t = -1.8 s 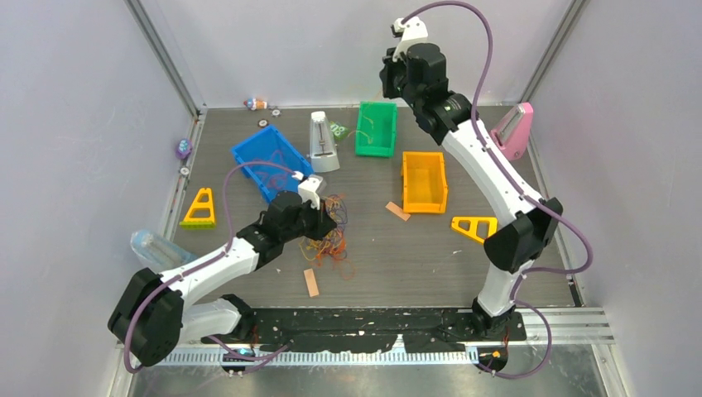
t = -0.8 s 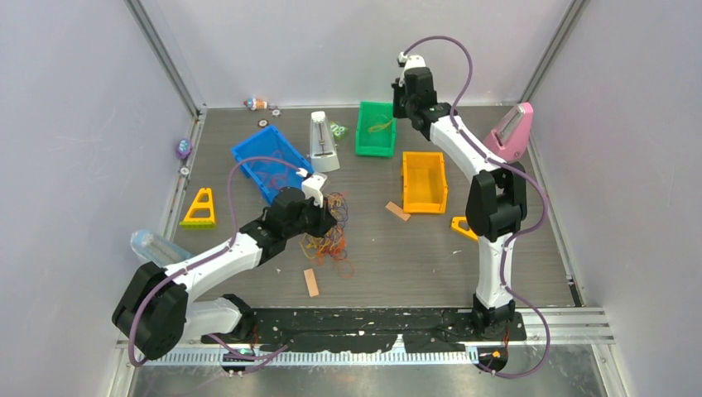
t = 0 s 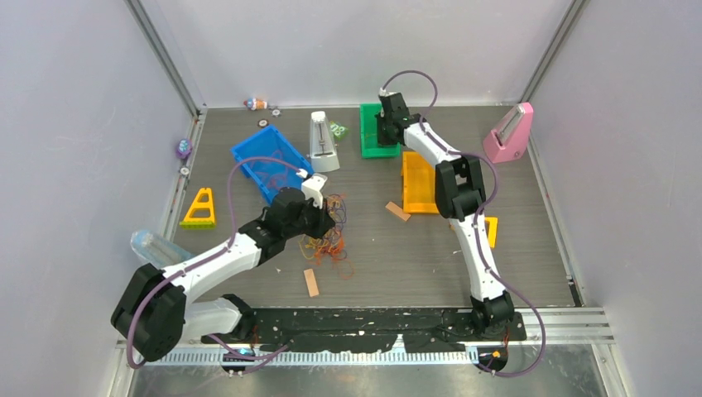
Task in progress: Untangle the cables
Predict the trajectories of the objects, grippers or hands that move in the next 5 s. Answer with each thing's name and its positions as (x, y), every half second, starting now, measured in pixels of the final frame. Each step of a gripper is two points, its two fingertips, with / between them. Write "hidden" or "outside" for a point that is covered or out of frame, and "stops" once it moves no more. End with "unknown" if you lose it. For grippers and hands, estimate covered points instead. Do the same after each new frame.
green bin: (380, 130) (378, 152) stops
purple cable: (335, 217) (331, 216) (328, 221) (334, 223) (347, 224) (350, 226) (364, 220) (406, 206) (410, 203) (394, 205) (379, 208)
long yellow cable: (322, 234) (321, 232) (317, 238) (323, 238) (339, 236) (343, 238) (357, 229) (376, 216) (379, 218) (374, 223) (368, 228)
orange cable tangle: (330, 248) (328, 248) (325, 252) (330, 253) (345, 253) (348, 253) (354, 239) (338, 222) (339, 223) (349, 227) (360, 231)
robot's left gripper: (333, 222)/(334, 222) (330, 221)/(331, 221) (325, 227)/(326, 228) (333, 232)/(334, 233) (349, 232)/(350, 233) (343, 228)/(349, 232) (334, 227)/(335, 228) (273, 214)/(274, 214) (287, 217)/(300, 218) (338, 210)/(356, 233) (351, 210)/(366, 238)
robot's right gripper: (379, 143)/(380, 143) (379, 169)/(380, 169) (366, 145)/(381, 143) (363, 184)/(384, 176) (358, 236)/(370, 223) (358, 222)/(359, 222) (371, 217)/(372, 216) (444, 185)/(445, 185) (431, 190)/(433, 189) (390, 195)/(391, 194) (384, 190)/(385, 189)

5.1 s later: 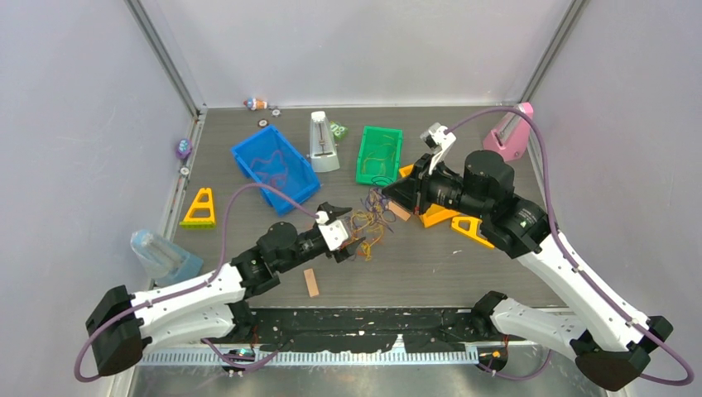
purple cable: (377, 208) (404, 205) (430, 202) (452, 199) (440, 200) (379, 222) (378, 221) (380, 214) (385, 200) (396, 197) (407, 193)
long yellow cable: (367, 228) (360, 224) (352, 220) (346, 218) (347, 227) (356, 243) (354, 243) (358, 242) (371, 229) (360, 227) (350, 225)
orange cable tangle: (361, 231) (357, 232) (354, 233) (349, 234) (340, 237) (349, 245) (349, 246) (351, 245) (364, 241) (358, 242) (353, 243)
robot's left gripper: (352, 210)/(366, 236) (359, 217)/(360, 217) (284, 215)/(285, 215) (272, 225)/(273, 225) (276, 226)/(290, 224) (331, 211)/(347, 225) (364, 204)/(374, 218) (359, 219)/(370, 238) (365, 238)/(373, 248) (375, 241)/(380, 245) (349, 231)/(349, 231)
robot's right gripper: (384, 190)/(384, 189) (392, 185)/(393, 184) (477, 186)/(479, 186) (519, 184)/(520, 185) (489, 177)/(490, 177) (406, 191)/(406, 190) (399, 197)/(400, 196) (403, 186)/(404, 185) (409, 170)/(410, 169) (411, 167)/(412, 167) (443, 164)/(445, 164)

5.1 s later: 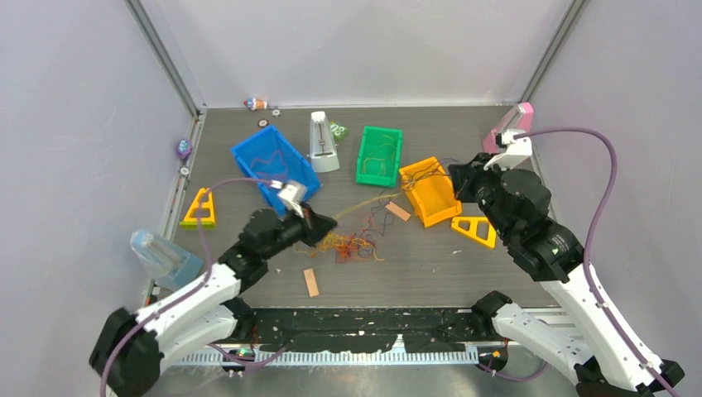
purple cable: (408, 193) (442, 211) (437, 215) (423, 206) (421, 176) (424, 145) (420, 135) (416, 125) (414, 117) (414, 111) (504, 73)
long yellow cable: (349, 225) (312, 226) (317, 232) (332, 239) (352, 245) (382, 246) (392, 248) (402, 251) stops
orange cable tangle: (352, 243) (355, 244) (355, 243) (357, 245) (373, 246) (398, 242) (401, 238) (405, 233) (407, 231) (408, 233) (406, 237)
robot's left gripper: (336, 222)/(337, 222) (274, 218)/(275, 217) (291, 225)/(293, 224) (319, 219)/(341, 231) (359, 209)/(378, 228) (390, 219)/(405, 233) (375, 224)/(390, 239) (340, 210)/(364, 230) (362, 207)/(386, 230) (402, 189)/(427, 209) (404, 202)/(412, 206)
robot's right gripper: (453, 166)/(454, 166) (507, 195)/(509, 196) (473, 198)/(475, 198) (453, 180)/(454, 179) (443, 149)/(444, 148) (457, 80)/(458, 79) (470, 39)/(471, 39) (435, 77)/(436, 76) (433, 76)/(434, 76) (436, 70)/(437, 69) outside

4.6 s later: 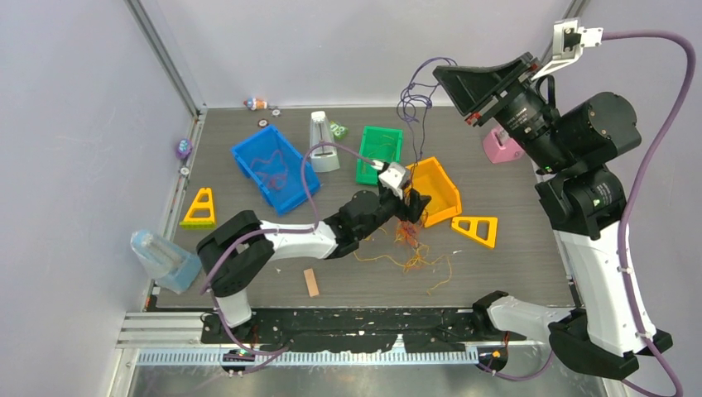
purple cable: (415, 110) (541, 58) (508, 102) (486, 120) (466, 133) (446, 145) (439, 171) (434, 191) (433, 196) stops
robot's left gripper: (412, 183)/(431, 196) (391, 216)/(398, 219) (369, 206)/(376, 209) (346, 210)/(369, 220) (337, 215)/(361, 226) (337, 216)/(361, 227) (336, 217)/(360, 228) (335, 219)/(359, 230) (341, 223)/(371, 236) (366, 226)/(390, 237) (352, 230)/(376, 238)
robot's right gripper: (439, 68)/(440, 67) outside (554, 49)/(556, 49) (503, 60)/(505, 61) (477, 86)/(479, 86) (465, 93)/(467, 93) (448, 139)/(449, 139) (431, 165)/(432, 165) (418, 185)/(439, 185) (413, 198)/(443, 199) (398, 238)/(420, 234)

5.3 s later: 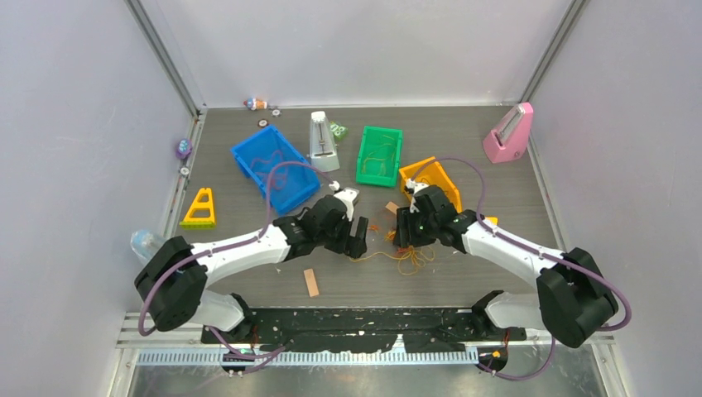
long yellow cable: (403, 251) (402, 251) (395, 243) (383, 227) (381, 214) (378, 214) (349, 214) (326, 226) (320, 211) (305, 181) (279, 159)
orange cable tangle: (404, 242) (406, 243) (400, 235) (387, 216) (385, 205) (390, 206) (412, 219) (364, 248) (359, 255) (365, 259) (369, 259)
robot's left gripper: (342, 239)/(366, 249) (366, 243)/(382, 259) (372, 247)/(385, 265) (368, 245)/(379, 268) (350, 231)/(367, 255) (371, 226)/(373, 229) (300, 205)/(301, 205) (300, 204)/(301, 204) (310, 173)/(310, 173) (287, 107)/(288, 107) (243, 85)/(244, 85)
robot's right gripper: (395, 242)/(408, 240) (396, 240)/(398, 239) (396, 233)/(398, 233) (388, 220)/(390, 220) (389, 204)/(390, 204) (389, 203)/(391, 203) (430, 217)/(433, 218) (403, 242)/(429, 237) (351, 241)/(372, 225) (346, 252)/(360, 245) (355, 236)/(380, 222)

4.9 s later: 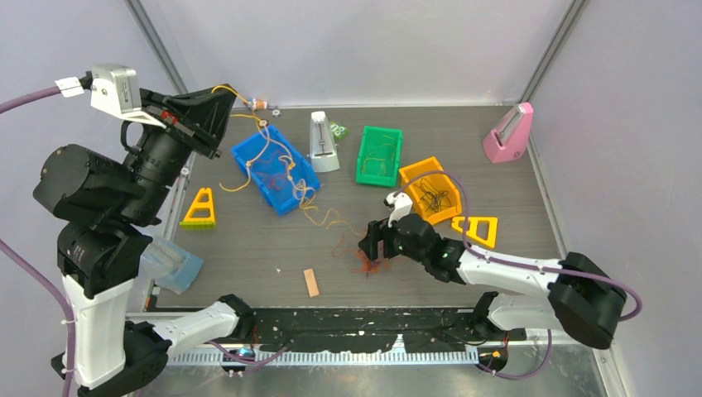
long yellow cable: (275, 162) (286, 152) (277, 156) (274, 167) (289, 167) (305, 166) (278, 147) (284, 136) (313, 132) (361, 127) (370, 134)
orange cable tangle: (369, 260) (370, 256) (370, 257) (377, 259) (382, 259) stops
robot's left gripper: (238, 85)/(239, 86) (263, 83)/(264, 83) (231, 72)/(232, 72) (194, 77)/(195, 77) (229, 84)/(230, 84) (277, 81)/(278, 82) (231, 51)/(232, 52) (174, 52)/(175, 52) (261, 60)/(262, 60) (341, 59)/(342, 60) (371, 77)/(372, 78)
robot's right gripper: (360, 244)/(382, 235) (326, 225)/(344, 199) (339, 223)/(340, 223) (403, 262)/(404, 262) (407, 256)/(423, 254) (360, 236)/(382, 215) (333, 218)/(334, 216) (385, 241)/(385, 241) (381, 234)/(404, 227) (389, 216)/(419, 209) (408, 201)/(439, 196)

